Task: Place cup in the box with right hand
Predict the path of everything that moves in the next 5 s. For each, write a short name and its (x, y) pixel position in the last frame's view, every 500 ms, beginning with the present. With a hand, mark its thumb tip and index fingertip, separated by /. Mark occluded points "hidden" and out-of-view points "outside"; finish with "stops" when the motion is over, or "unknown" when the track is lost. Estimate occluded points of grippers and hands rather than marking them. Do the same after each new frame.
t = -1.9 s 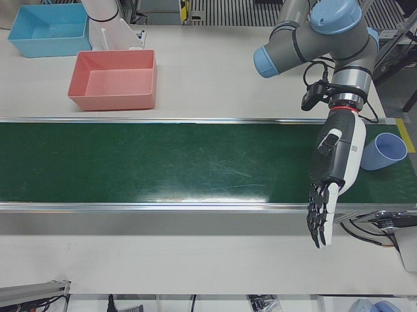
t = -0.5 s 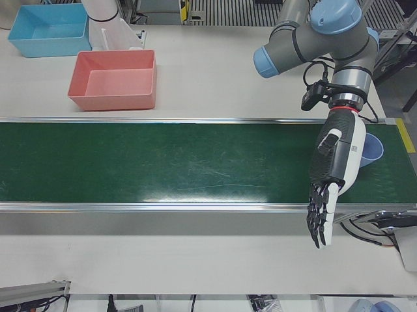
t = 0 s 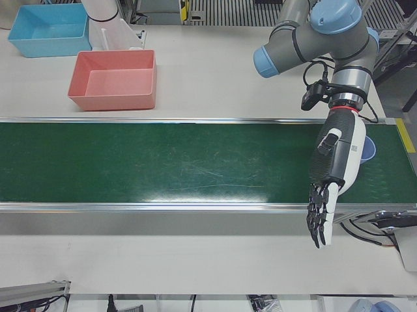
blue plastic cup: (352, 151) (344, 151) (335, 151) (326, 151) (317, 151) (308, 151) (300, 151) (291, 151) (282, 151) (274, 151) (265, 150)

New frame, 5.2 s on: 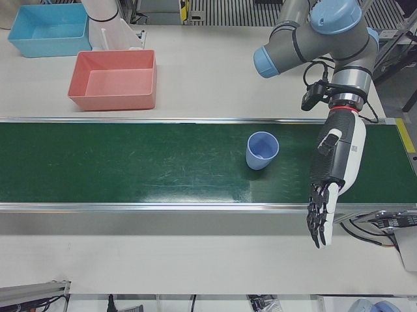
blue plastic cup: (262, 150) (253, 150) (245, 150) (236, 150) (226, 150) (217, 150) (209, 150) (200, 150) (191, 150) (182, 150) (173, 150)

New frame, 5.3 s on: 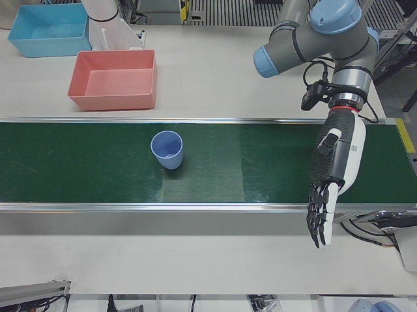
blue plastic cup: (167, 150) (159, 150) (150, 150) (142, 150) (133, 150) (124, 150) (116, 149) (106, 149) (98, 149) (89, 149) (81, 149)

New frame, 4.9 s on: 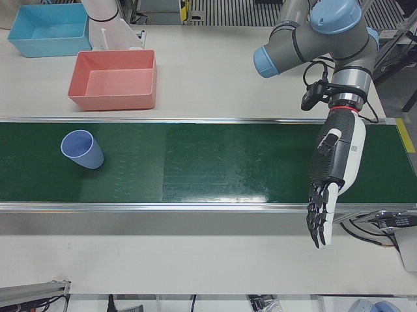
blue plastic cup: (82, 149) (73, 149) (65, 149) (56, 149) (48, 149) (39, 149) (31, 149) (23, 148) (15, 148) (8, 149) (2, 149)

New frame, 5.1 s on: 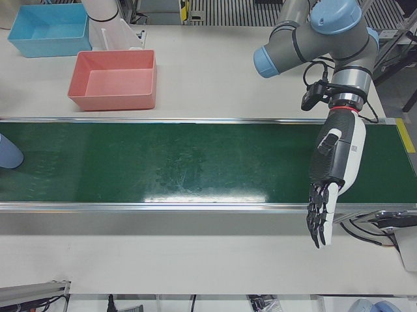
blue plastic cup: (1, 149) (0, 151) (0, 154) hidden hidden hidden hidden hidden hidden (6, 67) (37, 62)
left robot hand: outside outside outside outside outside outside outside outside outside (19, 62)/(13, 65) (47, 58)/(52, 62)

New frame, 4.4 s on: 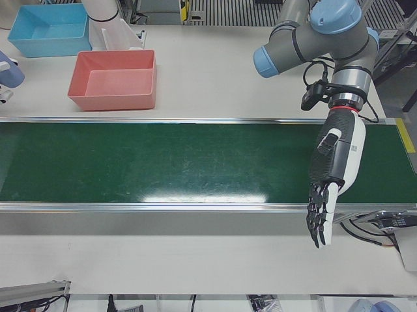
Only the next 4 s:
blue plastic cup: (3, 68) (33, 62) (56, 61) (72, 63) (92, 72) (116, 87) (126, 93) stops
left robot hand: (16, 62)/(8, 66) (44, 58)/(48, 63) (64, 57)/(75, 63) (77, 60)/(90, 68) (78, 59)/(90, 67) (68, 56)/(76, 62) outside outside outside

